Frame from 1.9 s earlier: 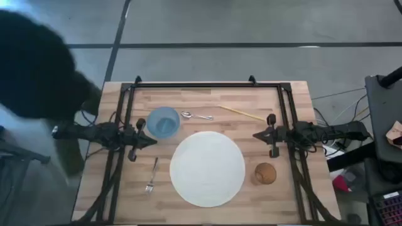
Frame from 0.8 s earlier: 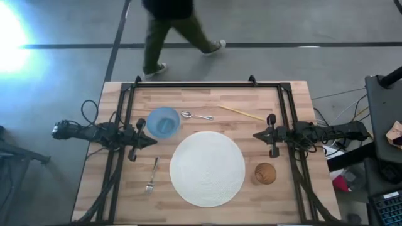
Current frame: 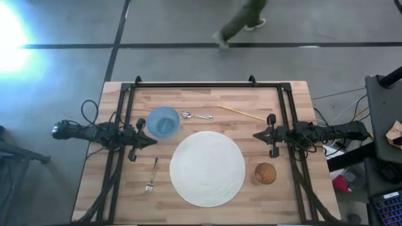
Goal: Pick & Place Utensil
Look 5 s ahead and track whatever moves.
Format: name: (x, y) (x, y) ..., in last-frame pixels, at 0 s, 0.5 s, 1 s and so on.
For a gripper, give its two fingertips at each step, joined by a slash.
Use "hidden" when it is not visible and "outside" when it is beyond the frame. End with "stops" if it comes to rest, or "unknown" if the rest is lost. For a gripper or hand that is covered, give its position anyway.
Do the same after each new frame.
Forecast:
robot's left gripper: (157, 143)/(157, 143) (157, 143)/(157, 143) (157, 143)/(157, 143) (157, 143)/(157, 143) (157, 143)/(157, 143) (157, 143)/(157, 143) (157, 144)/(157, 145) (157, 131)/(157, 138) (147, 106)/(151, 112) (142, 92)/(148, 97) (148, 96)/(154, 99)

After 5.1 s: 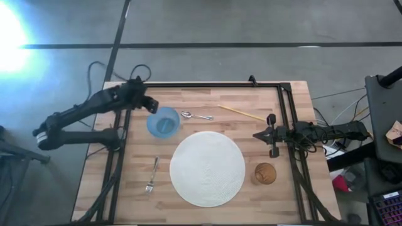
blue plastic bowl: (163, 122) (163, 122) (163, 122) (163, 122) (163, 122) (163, 122) (163, 122) (163, 121) (163, 119) (163, 117) (174, 126)
robot's left gripper: (149, 98)/(154, 101) (152, 100)/(157, 103) (151, 102)/(156, 105) (150, 105)/(155, 109) (150, 106)/(154, 110) (151, 109)/(155, 113) (151, 112)/(155, 116) (153, 113)/(153, 114) (153, 113)/(153, 113) (153, 107)/(153, 107) (165, 106)/(165, 106)

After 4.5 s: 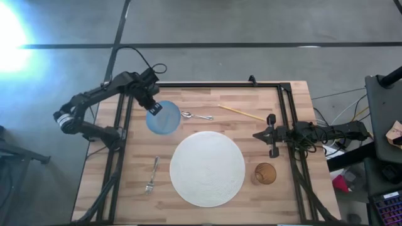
blue plastic bowl: (163, 117) (174, 126) (185, 134) (194, 145) (199, 158) (205, 160) (206, 164) stops
robot's left gripper: (153, 107)/(153, 107) (165, 106)/(165, 106) (176, 121)/(176, 121) (183, 131)/(183, 131) (186, 145)/(186, 145) (193, 147)/(193, 147) (194, 151)/(194, 151) (194, 151)/(194, 151) (193, 153)/(193, 153) (193, 153)/(194, 155) (194, 152)/(197, 156)

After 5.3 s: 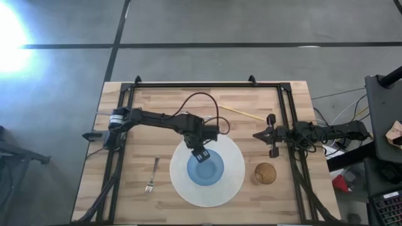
robot's left gripper: (194, 148)/(197, 152) (198, 132)/(200, 138) (191, 123)/(193, 128) (193, 129)/(193, 134) stops
robot's right gripper: (253, 136)/(253, 135) (253, 136)/(253, 136) (253, 135)/(253, 135) (254, 133)/(254, 133) (269, 125)/(269, 125) (273, 125)/(273, 125) (274, 129)/(272, 122) (273, 141)/(270, 135) (271, 156)/(268, 150) (272, 171)/(271, 164) (267, 182)/(267, 175)

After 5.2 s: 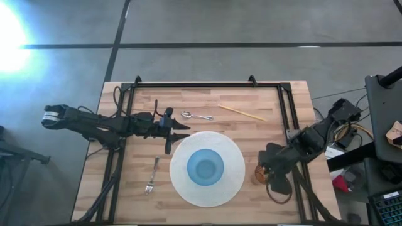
amber plastic cup: (264, 174) (264, 174) (264, 174) (264, 174) (263, 172) (261, 164) (259, 156) (254, 134) (249, 111) (242, 101) (234, 107)
robot's left gripper: (190, 128)/(190, 135) (190, 129)/(190, 135) (190, 129)/(190, 135) (190, 129)/(190, 135) (190, 129)/(190, 135) (190, 129)/(190, 135) (190, 129)/(190, 135) (190, 129)/(190, 135) (188, 127)/(188, 133) (184, 126)/(185, 132) (179, 125)/(180, 130)
robot's right gripper: (266, 182)/(265, 175) (268, 190)/(267, 183) (266, 188)/(265, 183) (266, 188)/(265, 182) (265, 186)/(264, 181) (265, 182)/(265, 182) (263, 165)/(263, 165) (264, 130)/(264, 130) (261, 112)/(261, 112) (245, 110)/(245, 109) (231, 115)/(231, 115)

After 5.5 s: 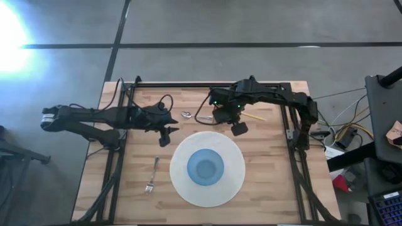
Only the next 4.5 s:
robot's left gripper: (177, 122)/(179, 128) (177, 115)/(179, 121) (178, 115)/(179, 120) (178, 114)/(180, 120) (178, 114)/(179, 120) (178, 114)/(179, 120) (178, 113)/(179, 119) (180, 99)/(185, 109) (193, 83)/(200, 92) (206, 87)/(213, 93)
robot's right gripper: (226, 121)/(226, 121) (227, 123)/(227, 123) (226, 123)/(226, 123) (227, 124)/(227, 124) (228, 125)/(227, 124) (228, 127)/(226, 122) (227, 124)/(224, 116) (228, 111)/(225, 103) (239, 89)/(239, 79) (247, 82)/(249, 72)

